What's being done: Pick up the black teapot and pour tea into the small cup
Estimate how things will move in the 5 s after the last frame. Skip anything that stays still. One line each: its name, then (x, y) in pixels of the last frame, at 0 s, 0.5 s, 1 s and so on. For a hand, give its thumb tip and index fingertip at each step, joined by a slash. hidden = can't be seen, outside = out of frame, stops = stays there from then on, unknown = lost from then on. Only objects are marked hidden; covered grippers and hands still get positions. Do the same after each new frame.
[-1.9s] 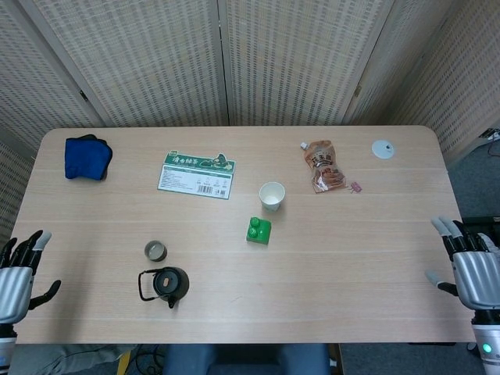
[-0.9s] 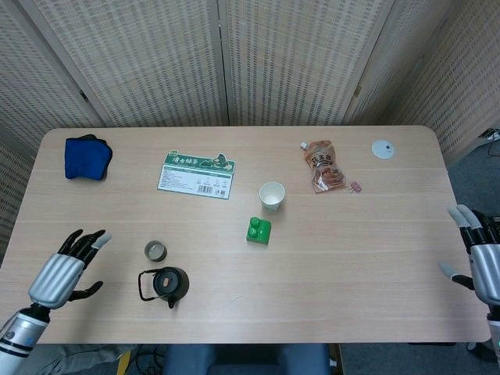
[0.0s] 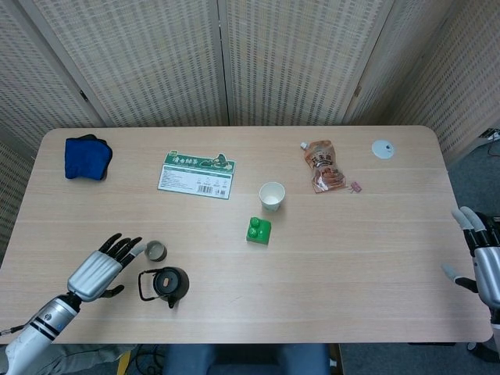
black teapot: (169, 284) (170, 284) (174, 283) (182, 282) (189, 278) (196, 270) (200, 263) stops
left robot hand: (123, 288)/(145, 246) (136, 288)/(159, 249) (147, 291)/(171, 252) (159, 295)/(183, 256) (170, 294)/(193, 255) (177, 288)/(198, 247) (179, 277)/(199, 236) (171, 286)/(192, 251) (173, 296)/(191, 271) (175, 296)/(192, 274) (177, 295)/(192, 274)
right robot hand: (443, 266)/(453, 211) (444, 266)/(452, 211) (447, 268)/(456, 212) (451, 269)/(461, 213) (454, 270)/(466, 213) (459, 272)/(471, 214) (460, 272)/(473, 214) (459, 267)/(472, 210) (462, 264)/(476, 207) (465, 265)/(480, 208) (467, 267)/(483, 209)

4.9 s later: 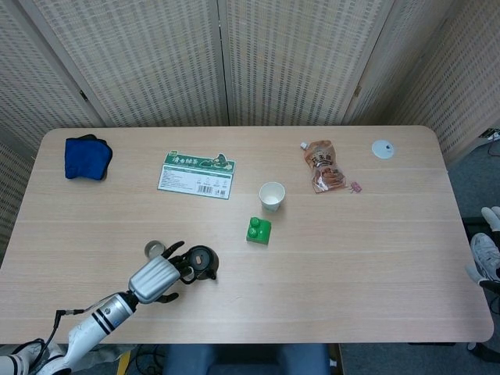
black teapot: (200, 263) (200, 263) (200, 263) (200, 263) (199, 266) (198, 271) (195, 276) (189, 286) (186, 280) (174, 264) (166, 255)
left robot hand: (177, 295)/(192, 274) (177, 295)/(192, 274) (178, 296)/(191, 277) (179, 298)/(191, 279) (179, 301)/(185, 285) (180, 305)/(176, 295) (186, 305)/(174, 296) (194, 302)/(171, 293) (198, 296)/(167, 286) (190, 267)/(155, 270) (172, 250)/(146, 258)
right robot hand: (467, 266)/(483, 209) (468, 267)/(484, 209) (470, 268)/(487, 211) (473, 270)/(490, 212) (473, 270)/(491, 213) (474, 269)/(493, 212) (475, 269)/(494, 212) (475, 269)/(494, 212) (473, 268)/(493, 211) (472, 266)/(491, 209) (469, 266)/(487, 209)

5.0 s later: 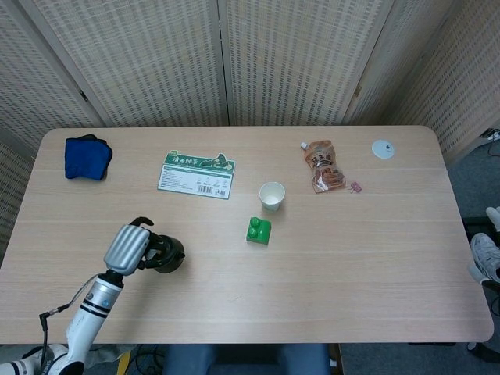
black teapot: (166, 255) (159, 248) (145, 240) (130, 236) (122, 239) (122, 241) (124, 241) (123, 240) (121, 238) (118, 236) (116, 234)
left robot hand: (172, 250)/(146, 258) (164, 241)/(141, 252) (150, 234)/(129, 243) (138, 231)/(120, 242) (133, 233)/(117, 245) (134, 235)/(120, 249) (137, 237)/(124, 252) (136, 236)/(125, 251) (133, 235)/(123, 250) (130, 233)/(120, 249) (128, 233)/(119, 249)
right robot hand: (469, 266)/(487, 209) (472, 259)/(491, 202) (473, 257)/(493, 199) stops

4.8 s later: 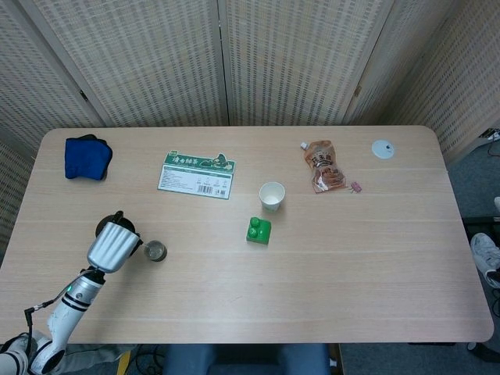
black teapot: (116, 234) (116, 234) (117, 235) (122, 237) (130, 237) (142, 236) (142, 230) (138, 227) (141, 222) (138, 220) (136, 221)
left robot hand: (129, 233)/(120, 248) (128, 233)/(119, 249) (129, 233)/(119, 249) (134, 234)/(123, 249) (139, 231)/(125, 246) (144, 226)/(117, 238) (147, 216)/(119, 227) (149, 213)/(122, 223) (149, 211)/(124, 220) (150, 211)/(126, 219) (149, 217)/(133, 210)

